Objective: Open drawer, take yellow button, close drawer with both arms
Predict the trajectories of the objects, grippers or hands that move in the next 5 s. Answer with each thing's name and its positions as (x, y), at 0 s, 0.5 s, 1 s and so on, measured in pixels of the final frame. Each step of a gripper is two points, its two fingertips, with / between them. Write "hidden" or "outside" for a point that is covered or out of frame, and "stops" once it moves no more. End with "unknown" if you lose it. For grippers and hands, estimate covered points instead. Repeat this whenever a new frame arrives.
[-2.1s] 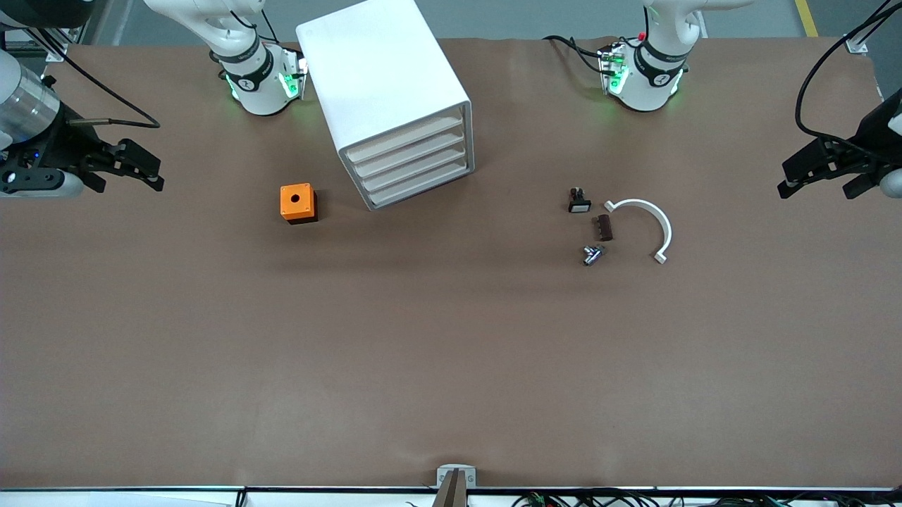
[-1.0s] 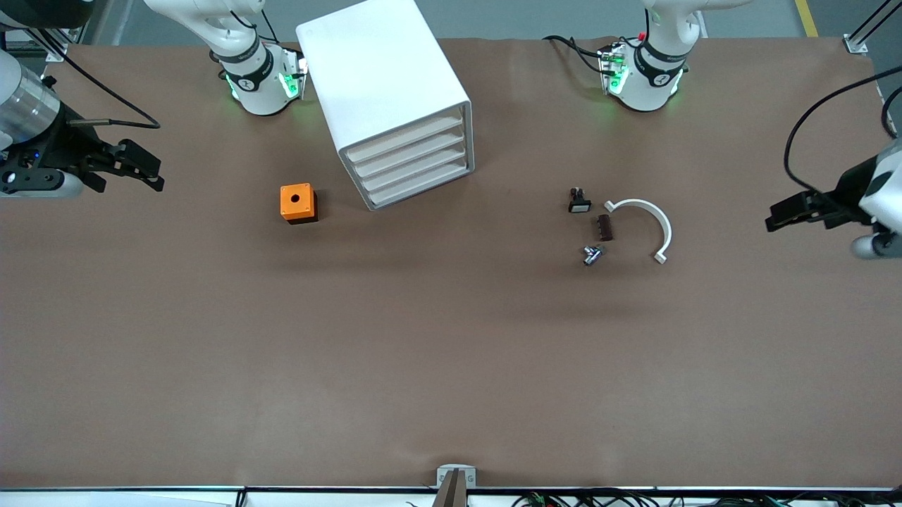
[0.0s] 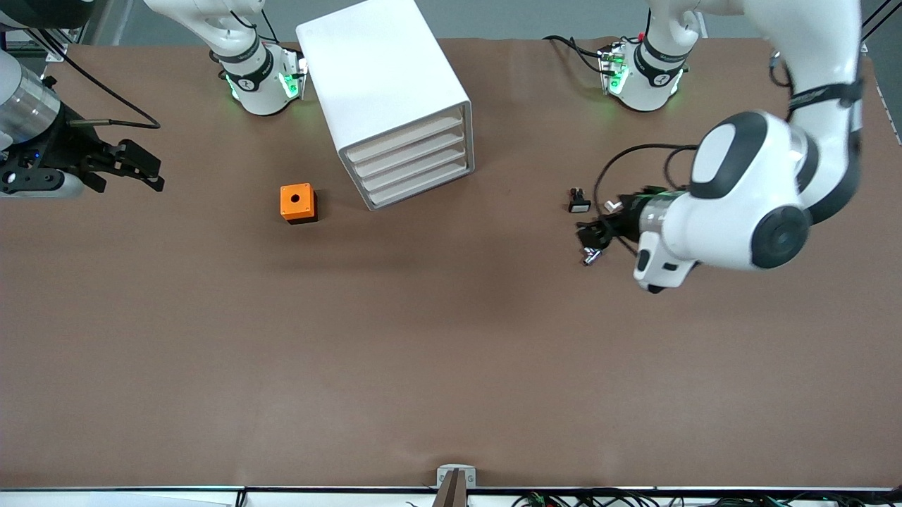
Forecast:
white drawer: (386, 93) (386, 93) (386, 93) (386, 93) (386, 93) (386, 93) (386, 93) (386, 93) (386, 93) (390, 102) (400, 123)
robot's left gripper: (581, 226)/(619, 201) (514, 221)/(533, 179) (488, 209)/(494, 174) (458, 183)/(458, 159) (447, 167)/(446, 151) (430, 150)/(429, 134) (423, 139)/(422, 124) (418, 129)/(417, 118) (418, 128)/(417, 124) (419, 133)/(419, 129) (430, 160)/(430, 156)
robot's right gripper: (106, 187)/(160, 186) (106, 187)/(160, 186) (106, 188)/(160, 187) (114, 189)/(168, 186) (113, 188)/(166, 186) (112, 188)/(166, 186) (112, 188)/(166, 187) (108, 189)/(162, 187) (107, 189)/(160, 187) (99, 189)/(153, 188) (119, 215)/(170, 215)

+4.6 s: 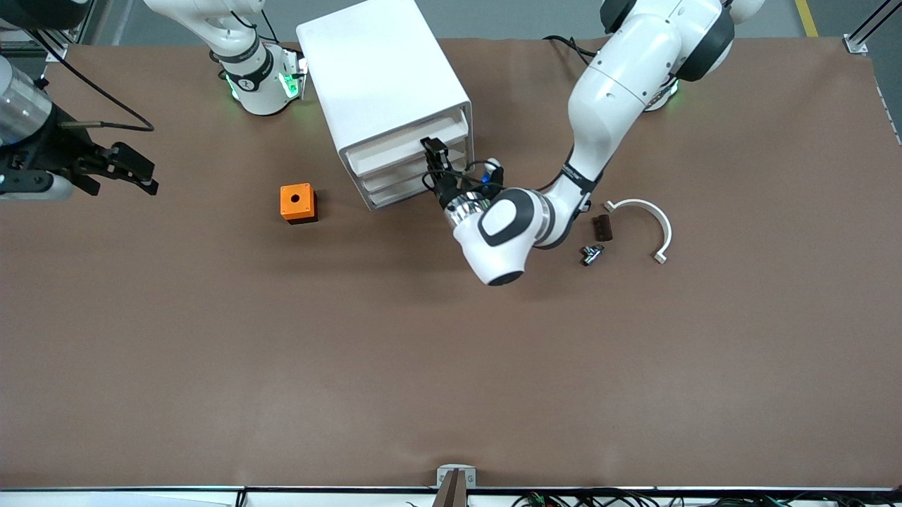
white drawer: (392, 106) (403, 130) (413, 148) (421, 164) (421, 165) (421, 165) (421, 165) (421, 165) (421, 164) (420, 164) (417, 158)
yellow push button with black and blue body: hidden (434, 133) (445, 149) (455, 164) (454, 165) (454, 165) (455, 166) (458, 170) (416, 193) (305, 247) (232, 285)
robot's left gripper: (422, 140)/(422, 136) (434, 167)/(434, 163) (448, 186)/(448, 182) (458, 200)/(458, 195) (466, 219)/(470, 199) (478, 250)/(496, 215) (495, 273)/(518, 237) (516, 294)/(544, 262) (517, 298)/(552, 273) (490, 287)/(528, 267) (447, 258)/(487, 240)
robot's right gripper: (100, 191)/(154, 190) (126, 224)/(176, 224) (135, 235)/(181, 243) (260, 192)/(299, 218) (370, 155)/(401, 186) (428, 151)/(453, 182) (444, 152)/(466, 183) (457, 164)/(465, 175) (446, 173)/(455, 184) (322, 232)/(335, 241) (210, 281)/(224, 287)

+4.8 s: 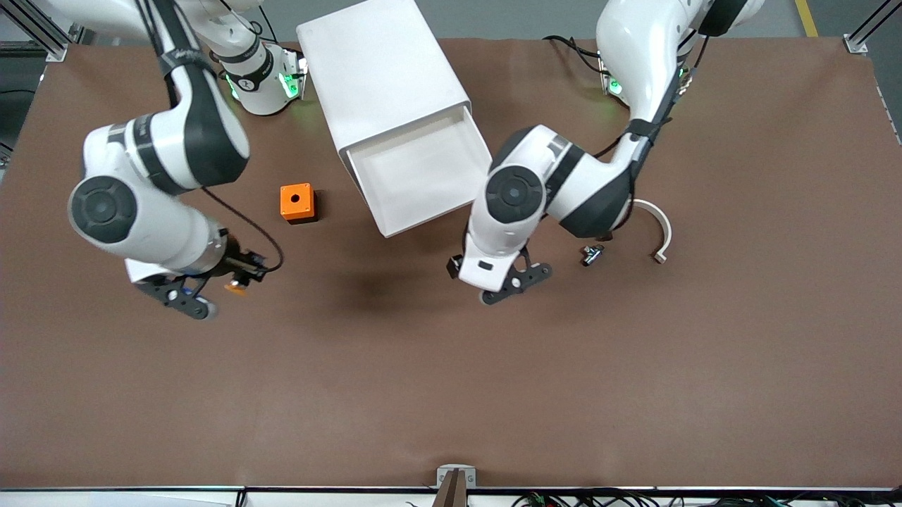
white drawer: (420, 163) (413, 150) (407, 138) (400, 124) (390, 103) (387, 96) stops
yellow push button with black and blue body: (241, 277) (220, 296) (199, 314) (179, 331) stops
robot's left gripper: (463, 271)/(502, 252) (432, 244)/(472, 228) (409, 220)/(448, 205) (397, 201)/(435, 186) (388, 183)/(425, 167) (379, 170)/(414, 152) (375, 167)/(409, 147) (376, 173)/(410, 152) (399, 201)/(435, 176) (469, 177)/(513, 152) (618, 145)/(670, 130)
robot's right gripper: (247, 263)/(261, 270) (171, 298)/(185, 301) (164, 319)/(178, 321) (176, 324)/(189, 326) (173, 324)/(195, 326) (153, 316)/(190, 318) (141, 272)/(185, 278) (136, 234)/(187, 239) (127, 226)/(180, 230) (119, 227)/(173, 232) (89, 228)/(143, 236)

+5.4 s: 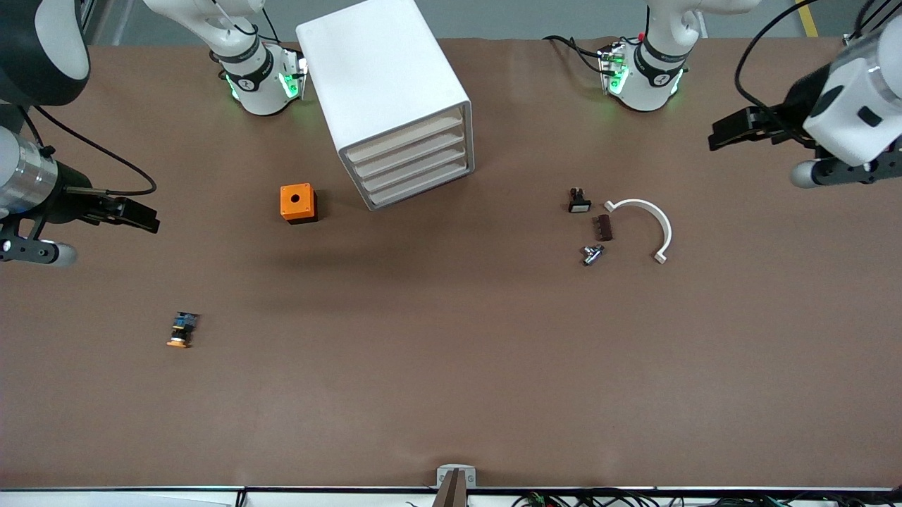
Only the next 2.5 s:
robot's left gripper: (709, 145)/(766, 138) (746, 162)/(801, 157) (740, 166)/(793, 164) (745, 171)/(798, 169) (769, 164)/(825, 161) (768, 163)/(825, 161)
robot's right gripper: (101, 219)/(154, 227) (101, 212)/(154, 219) (99, 206)/(153, 213) (101, 206)/(154, 213) (104, 198)/(156, 205) (105, 191)/(157, 198)

